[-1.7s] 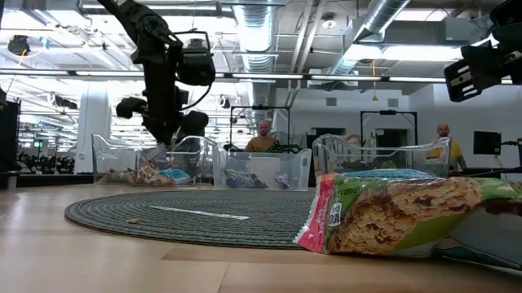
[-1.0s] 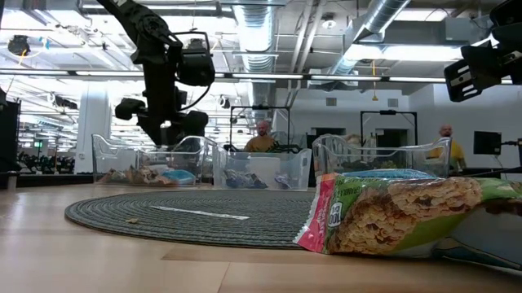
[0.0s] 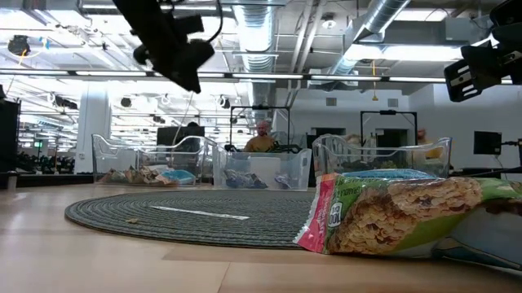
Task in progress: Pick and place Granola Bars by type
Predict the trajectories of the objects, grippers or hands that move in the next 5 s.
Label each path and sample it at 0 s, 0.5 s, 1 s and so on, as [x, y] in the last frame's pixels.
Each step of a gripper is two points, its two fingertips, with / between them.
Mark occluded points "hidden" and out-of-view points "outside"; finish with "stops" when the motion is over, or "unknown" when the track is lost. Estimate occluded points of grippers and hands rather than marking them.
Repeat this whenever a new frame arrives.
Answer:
robot's left gripper: [190, 91]/[198, 93] [198, 80]/[198, 81] [204, 67]/[193, 70] [255, 55]/[235, 70] [344, 108]/[328, 128] [370, 114]/[351, 139] [342, 111]/[323, 137] [250, 99]/[234, 115] [160, 112]/[144, 118] [126, 95]/[106, 92] [107, 62]/[81, 54]

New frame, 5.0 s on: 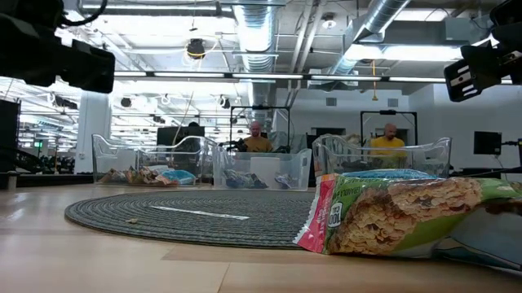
robot's left gripper: [107, 62]/[81, 54] [112, 58]/[90, 50] [118, 58]/[100, 50] stops
robot's right gripper: [491, 37]/[464, 52] [491, 37]/[464, 52] [491, 37]/[464, 52] [491, 37]/[464, 52] [491, 36]/[465, 52] outside/[450, 5] [430, 23]/[418, 40] [381, 23]/[375, 37] [359, 48]/[355, 58] [364, 44]/[357, 53] [468, 102]/[443, 109]

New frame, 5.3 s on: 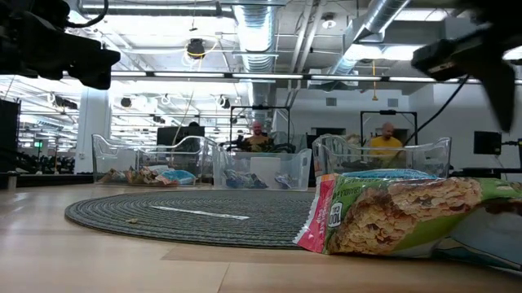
granola bar with red-ended wrapper: hidden hidden hidden hidden hidden hidden [409, 30] [312, 20] [299, 39] [314, 54] [331, 76]
robot's right gripper: outside/[513, 123] outside outside outside outside outside [397, 34]/[393, 37] [299, 24]/[298, 26] [289, 48]/[289, 49] [306, 60]/[307, 60] [327, 77]/[328, 77]

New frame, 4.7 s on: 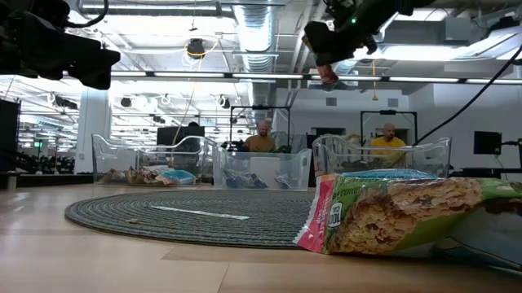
granola bar with red-ended wrapper: [320, 59] [339, 87] [350, 111] [340, 133] [344, 147] [351, 168] stops
robot's right gripper: [317, 65]/[318, 65] [336, 90]/[338, 90] [354, 116]/[355, 116] [338, 142]/[339, 142] [344, 148]/[347, 149] [341, 147]/[347, 149] [333, 93]/[337, 96] [337, 83]/[336, 86] [348, 111]/[348, 118] [390, 133]/[390, 141] [401, 173]/[401, 176]

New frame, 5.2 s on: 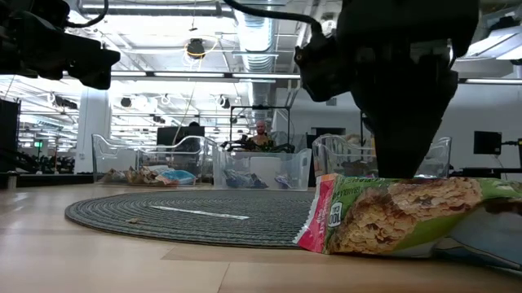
granola bar with blue and red wrapper: hidden hidden hidden hidden [285, 91] [326, 80] [359, 94] [365, 118] [371, 143] [375, 161] [375, 164]
robot's right gripper: [405, 186]/[405, 189] [397, 185]/[400, 191] [401, 189]/[402, 189] [342, 159]/[342, 160] [274, 90]/[274, 90] [326, 79]/[326, 79] [359, 95]/[359, 95] [373, 132]/[373, 132] [370, 151]/[370, 151] [374, 160]/[374, 160] [370, 163]/[371, 161]

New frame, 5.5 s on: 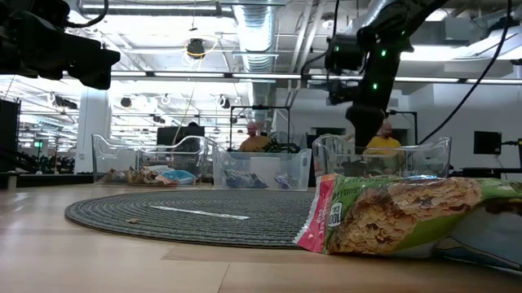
granola bar with red-ended wrapper: [404, 189] [404, 189] [404, 189] [404, 189] [404, 189] hidden [391, 192] [359, 145] [346, 127] [341, 119] [338, 115]
round gray woven placemat: [261, 214] [261, 214] [261, 214] [261, 214] [261, 214] [251, 215] [238, 216] [232, 216] stops
robot's right gripper: [361, 154]/[362, 152] [350, 110]/[353, 112] [367, 121]/[372, 127] [381, 145]/[390, 155] [382, 170]/[395, 178] [378, 195]/[396, 204] [388, 201]/[392, 202] [350, 154]/[353, 156] [313, 99]/[314, 100] [319, 104]/[320, 104] [350, 124]/[351, 124]

